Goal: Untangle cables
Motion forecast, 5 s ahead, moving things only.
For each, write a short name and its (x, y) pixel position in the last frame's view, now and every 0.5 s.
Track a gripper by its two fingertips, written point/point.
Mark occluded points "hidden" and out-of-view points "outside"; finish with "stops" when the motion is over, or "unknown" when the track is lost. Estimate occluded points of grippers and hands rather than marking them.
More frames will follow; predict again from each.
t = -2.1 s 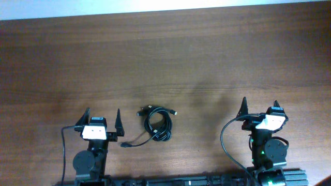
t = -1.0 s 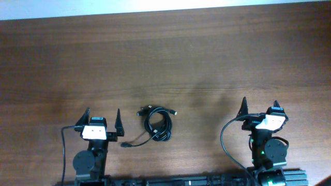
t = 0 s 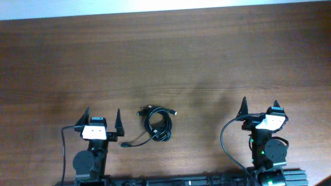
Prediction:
robot's left gripper: (90, 108)/(118, 109) (90, 108)/(118, 109) (90, 108)/(118, 109) (91, 109)/(119, 110) (94, 109)/(122, 112) (90, 102)/(119, 107) (95, 90)/(122, 97) (121, 100)/(145, 108) (130, 107)/(154, 111) (126, 118)/(151, 119) (128, 120)/(153, 120)

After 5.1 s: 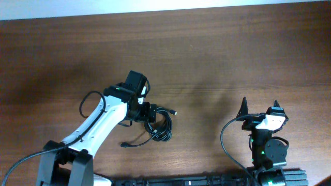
black cable bundle: (156, 126) (156, 126) (156, 126) (156, 126) (156, 126) (159, 120) (165, 107) (174, 97) (189, 97) (193, 96) (197, 96)
robot's left gripper: (129, 118)/(153, 118) (133, 116)/(153, 117) (145, 114)/(161, 118) (144, 115)/(155, 117) (147, 116)/(151, 117) (151, 116)/(151, 116) (160, 92)/(160, 92) (167, 86)/(167, 86) (181, 86)/(181, 86) (185, 76)/(185, 76) (187, 77)/(187, 77)
robot's right gripper: (245, 98)/(274, 101) (245, 98)/(274, 101) (245, 98)/(274, 101) (245, 98)/(274, 101) (245, 98)/(274, 101) (245, 98)/(274, 101) (245, 98)/(274, 101) (244, 98)/(273, 101) (230, 105)/(257, 100) (227, 103)/(253, 96) (218, 99)/(241, 86)

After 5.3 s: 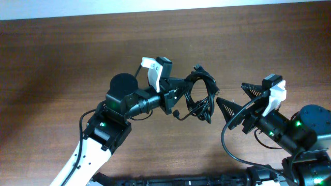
black cable bundle: (200, 95) (203, 100) (205, 99) (211, 100) (213, 102) (207, 100) (201, 99) (199, 101) (199, 102) (200, 94) (200, 94)
robot's left gripper: (191, 83)/(191, 83) (197, 87)/(197, 87) (200, 86)/(200, 86) (208, 95)/(208, 95) (213, 104)/(213, 104) (200, 93)/(200, 93) (191, 88)/(191, 88) (190, 98)/(190, 98) (190, 92)/(190, 92) (190, 83)/(190, 83) (190, 81)/(190, 81)
robot's right gripper: (218, 98)/(241, 84) (217, 100)/(239, 85) (215, 99)/(237, 85) (224, 91)/(250, 84) (230, 92)/(258, 88) (230, 95)/(258, 92) (225, 101)/(252, 93) (221, 100)/(247, 87) (214, 104)/(237, 87) (213, 105)/(234, 87) (210, 106)/(230, 84)

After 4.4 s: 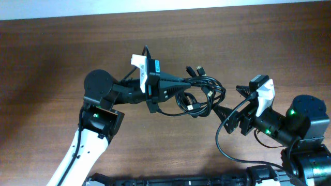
black cable bundle: (200, 95) (200, 94) (200, 95) (200, 93) (199, 93) (200, 93) (197, 91) (194, 91) (193, 91) (189, 85) (192, 85)
robot's left gripper: (190, 84)/(190, 84) (190, 82)/(190, 82) (189, 82)/(189, 82) (189, 79)/(189, 79) (189, 79)/(189, 79) (189, 81)/(189, 81) (190, 92)/(190, 92) (190, 94)/(190, 94) (182, 87)/(182, 87) (179, 75)/(179, 75) (182, 74)/(182, 74)
robot's right gripper: (213, 105)/(235, 88) (211, 105)/(231, 84) (210, 104)/(230, 81) (210, 104)/(228, 82) (209, 107)/(225, 82) (206, 96)/(220, 76) (209, 77)/(227, 65) (219, 76)/(242, 72) (240, 76)/(273, 71) (226, 98)/(253, 88) (212, 109)/(232, 91)

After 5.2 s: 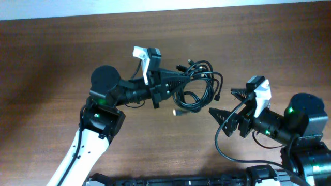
black cable bundle: (196, 86) (200, 89) (199, 86) (200, 86) (204, 92) (202, 91) (198, 84) (194, 76) (194, 81) (197, 91) (198, 101)
robot's left gripper: (189, 78)/(189, 78) (193, 81)/(193, 81) (192, 77)/(192, 77) (197, 80)/(197, 80) (200, 82)/(200, 82) (194, 74)/(194, 74) (181, 62)/(181, 62) (172, 54)/(172, 54) (168, 51)/(168, 51) (189, 80)/(189, 80) (192, 93)/(192, 93)
robot's right gripper: (211, 109)/(230, 91) (210, 102)/(218, 94) (210, 101)/(224, 89) (208, 102)/(221, 89) (217, 94)/(217, 94) (215, 99)/(215, 99) (214, 107)/(214, 106) (214, 110)/(214, 110) (210, 116)/(223, 105) (211, 109)/(224, 93) (211, 100)/(225, 81)

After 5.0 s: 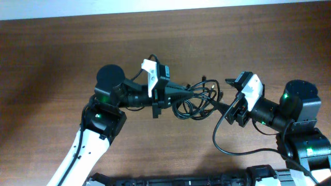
black cable bundle: (198, 101) (204, 111) (207, 102) (221, 77) (221, 72) (222, 74) (221, 78) (219, 80) (201, 76) (180, 65) (202, 76)
robot's left gripper: (192, 93)/(192, 93) (200, 98)/(200, 98) (189, 67)/(201, 94) (172, 59)/(185, 73) (172, 60)/(185, 72) (185, 65)/(193, 74) (195, 68)/(202, 78) (198, 71)/(198, 72) (185, 67)/(185, 67) (163, 63)/(163, 63) (196, 76)/(197, 76)
robot's right gripper: (211, 100)/(225, 81) (205, 105)/(207, 101) (206, 99)/(206, 99) (229, 65)/(230, 65) (235, 59)/(235, 58) (232, 65)/(232, 64) (230, 68)/(230, 68) (226, 77)/(230, 64) (221, 75)/(227, 61) (219, 88)/(238, 71) (201, 122)/(212, 89)

